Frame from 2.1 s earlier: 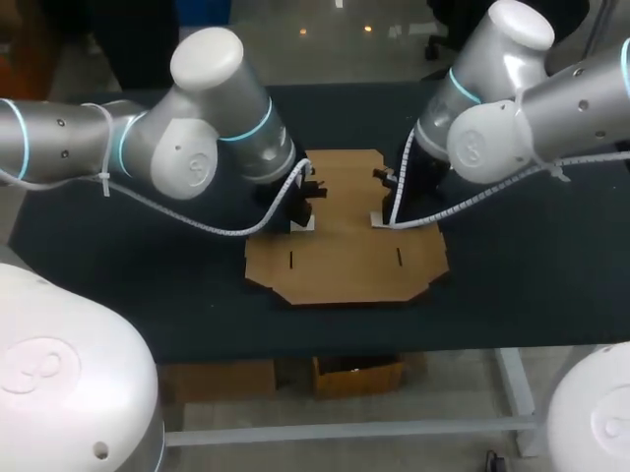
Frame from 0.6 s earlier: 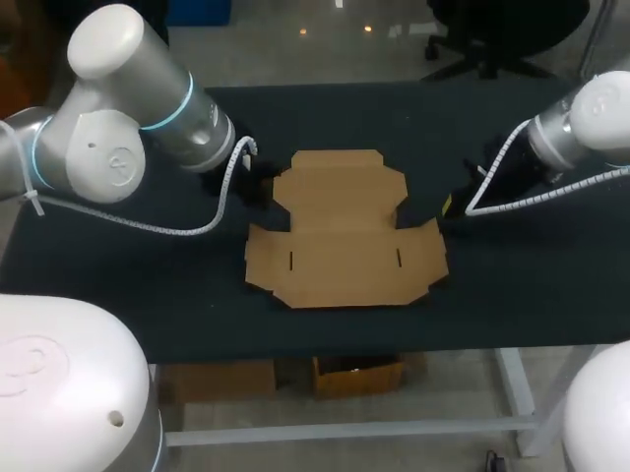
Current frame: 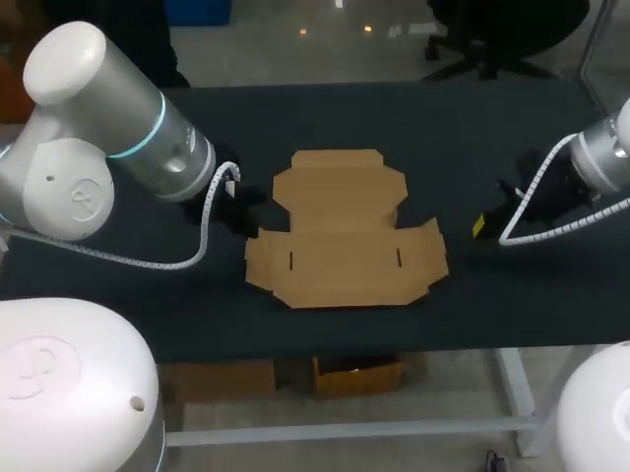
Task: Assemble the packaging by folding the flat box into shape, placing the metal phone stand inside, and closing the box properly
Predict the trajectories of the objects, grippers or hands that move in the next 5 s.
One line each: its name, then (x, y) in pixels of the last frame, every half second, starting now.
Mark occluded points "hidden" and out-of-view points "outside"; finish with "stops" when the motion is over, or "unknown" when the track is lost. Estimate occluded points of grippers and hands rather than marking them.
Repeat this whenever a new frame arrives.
robot's left gripper: (252, 229) (245, 265) (239, 283) (242, 283) (251, 293) (258, 300) (260, 300) (262, 300) (268, 297) stops
robot's right gripper: (484, 234) (495, 264) (492, 279) (489, 277) (465, 279) (456, 284) (447, 285) (435, 293) (431, 291) stops

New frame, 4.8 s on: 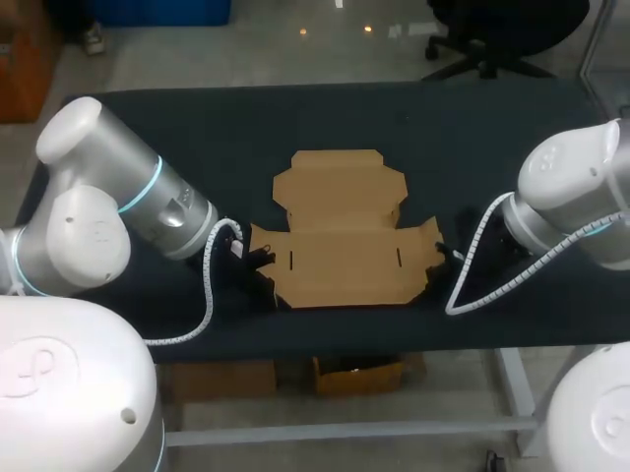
robot's left gripper: (270, 297) (272, 297) (277, 295) (288, 293) (296, 294) (301, 293) (305, 297) (305, 295) (285, 270) (268, 237) (259, 216)
robot's right gripper: (429, 289) (428, 287) (426, 285) (421, 282) (412, 283) (408, 289) (406, 293) (409, 286) (445, 267) (473, 228) (474, 206)

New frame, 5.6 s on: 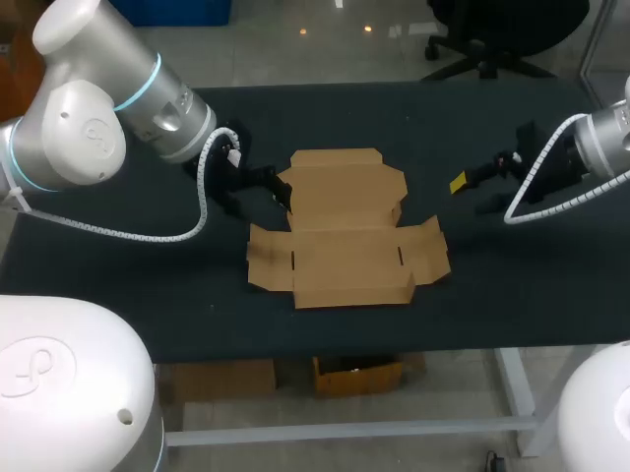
robot's left gripper: (265, 207) (268, 190) (264, 178) (264, 176) (264, 171) (260, 167) (254, 165) (251, 168) (247, 169) (243, 172) (242, 175)
robot's right gripper: (472, 199) (460, 184) (449, 184) (449, 185) (441, 181) (432, 182) (423, 184) (417, 184) (410, 185) (399, 185) (396, 180)

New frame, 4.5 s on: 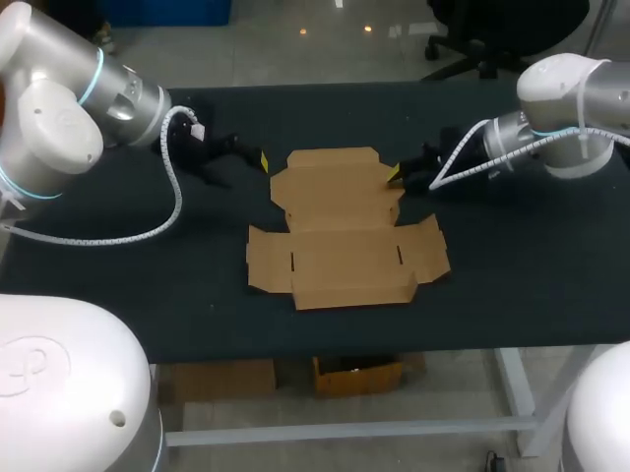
brown cardboard box blank: (345, 231) (344, 227) (343, 222) (343, 214) (343, 207) (343, 201) (342, 196) (340, 192) (338, 187) (340, 182) (339, 181)
robot's left gripper: (243, 172) (242, 175) (244, 172) (244, 171) (242, 159) (249, 151) (271, 144) (279, 142) (289, 138) (299, 138) (304, 137)
robot's right gripper: (399, 185) (396, 179) (400, 170) (402, 171) (402, 155) (404, 148) (403, 145) (403, 141) (400, 136) stops

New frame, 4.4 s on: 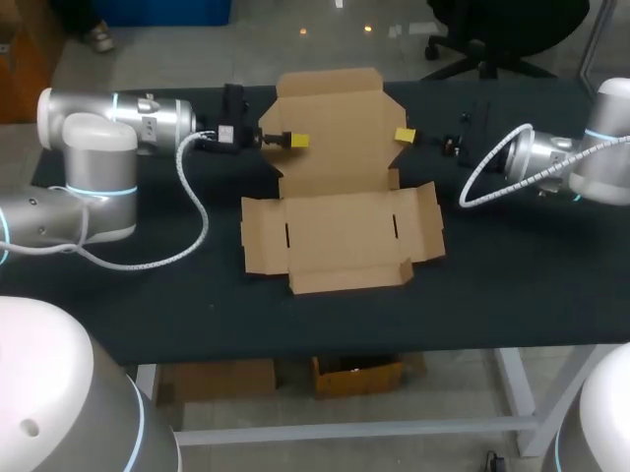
brown cardboard box blank: (340, 183) (339, 181) (339, 180) (339, 178) (340, 167) (341, 157) (343, 147) (343, 140) (344, 139) (344, 136) (345, 132)
robot's left gripper: (297, 138) (303, 138) (304, 138) (304, 138) (306, 130) (308, 115) (309, 105) (310, 99) (310, 99) (310, 97) (315, 89)
robot's right gripper: (403, 135) (403, 134) (404, 134) (404, 133) (416, 135) (435, 142) (440, 156) (444, 170) (443, 170) (443, 183) (450, 207)

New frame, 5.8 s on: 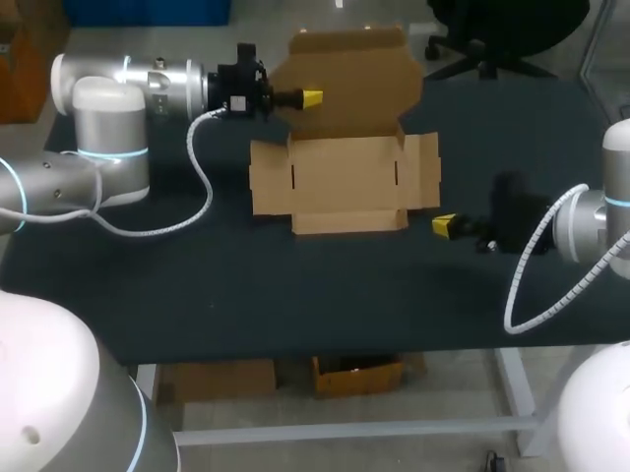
robot's left gripper: (314, 94) (315, 100) (314, 102) (314, 103) (313, 105) (316, 109) stops
robot's right gripper: (443, 224) (430, 224) (414, 226) (404, 229) (404, 236) (407, 240) (402, 239) (377, 239) (361, 235) (358, 231) (355, 229)

